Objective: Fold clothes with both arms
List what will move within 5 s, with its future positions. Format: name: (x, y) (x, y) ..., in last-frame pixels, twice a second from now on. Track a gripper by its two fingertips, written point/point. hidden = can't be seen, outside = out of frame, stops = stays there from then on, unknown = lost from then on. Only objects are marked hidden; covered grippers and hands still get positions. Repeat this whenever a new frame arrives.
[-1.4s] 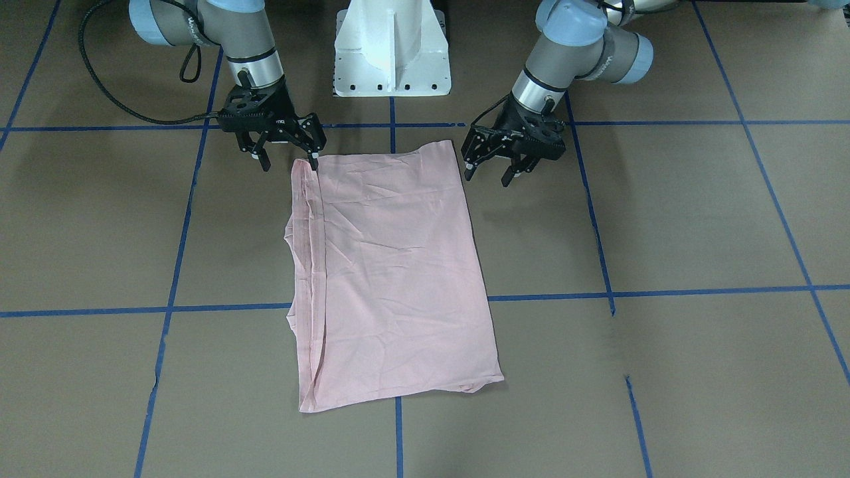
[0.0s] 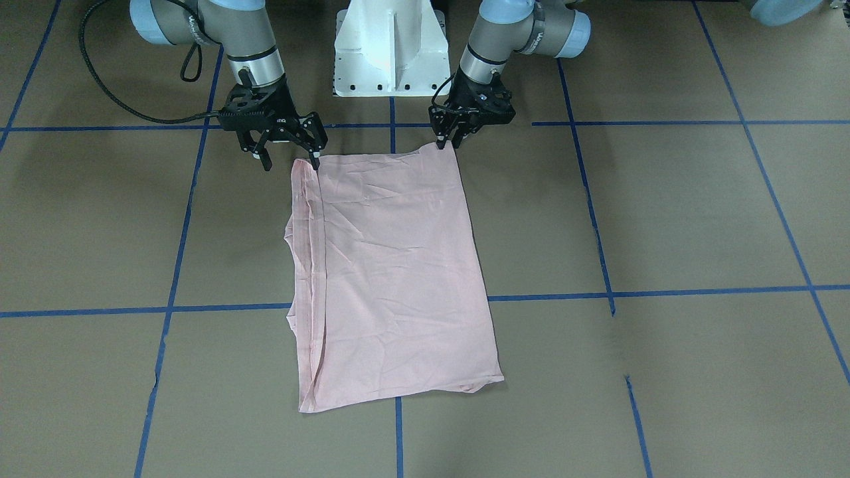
pink garment: (390, 279) (390, 279) (390, 279) (390, 279) (390, 279) (390, 279) (390, 279) (390, 279) (389, 277) (388, 274) (387, 257)
robot's left gripper: (452, 148)/(438, 148) (444, 145)/(443, 145) (444, 145)/(443, 145) (443, 143)/(442, 143) (441, 142)/(441, 142) (439, 141)/(439, 141) (439, 141)/(439, 141) (439, 141)/(439, 141) (439, 141)/(439, 141) (439, 141)/(439, 141) (439, 127)/(439, 127)
robot's right gripper: (316, 169)/(272, 171) (318, 168)/(274, 170) (333, 163)/(292, 163) (337, 167)/(300, 163) (334, 177)/(304, 173) (333, 179)/(307, 175) (333, 179)/(308, 175) (332, 179)/(307, 175) (331, 178)/(311, 174) (325, 174)/(322, 174) (328, 160)/(326, 160)

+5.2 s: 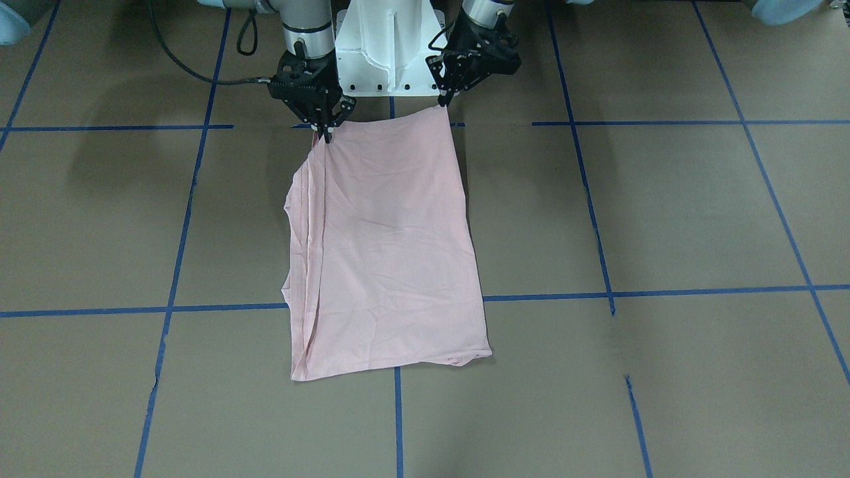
pink garment: (386, 248) (385, 231) (384, 214) (382, 205) (382, 215) (381, 225) (381, 232) stops
robot's left gripper: (442, 105)/(441, 105) (452, 40)/(452, 40) (448, 76)/(447, 76) (451, 152)/(451, 152) (461, 218)/(460, 218) (465, 230)/(464, 230) (495, 228)/(459, 221) (567, 201)/(514, 186) (746, 202)/(678, 182) outside/(811, 168) outside
robot's right gripper: (328, 142)/(325, 141) (321, 76)/(318, 76) (325, 101)/(322, 100) (325, 160)/(322, 160) (332, 217)/(329, 217) (334, 246)/(330, 245) (364, 235)/(328, 231) (330, 211)/(276, 208) (173, 199)/(107, 204) outside outside

